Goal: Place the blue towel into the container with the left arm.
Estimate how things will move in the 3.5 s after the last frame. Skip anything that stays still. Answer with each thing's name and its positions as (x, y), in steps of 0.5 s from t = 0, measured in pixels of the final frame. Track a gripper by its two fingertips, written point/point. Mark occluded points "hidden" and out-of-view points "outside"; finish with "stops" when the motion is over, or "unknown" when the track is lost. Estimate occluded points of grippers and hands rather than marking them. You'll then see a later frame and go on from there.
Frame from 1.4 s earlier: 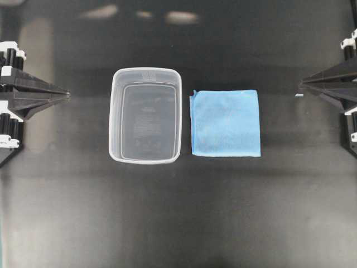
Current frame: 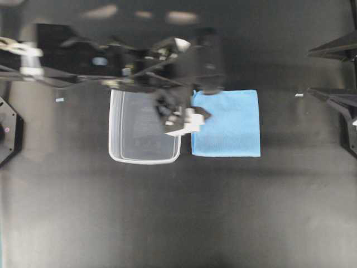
blue towel: (225, 123) (226, 124) (226, 124) (221, 116) (193, 103) (156, 97) (152, 103) (150, 115)
left gripper: (202, 59)/(211, 116) (215, 83)/(220, 119) (227, 106)/(229, 122) (227, 103)/(227, 109) (195, 84)/(195, 90) (149, 80)/(149, 85) (146, 80)/(147, 96) (146, 61)/(148, 120)
right gripper: (308, 54)/(307, 90) (312, 53)/(313, 90) (317, 53)/(318, 89) (322, 52)/(324, 88) stops

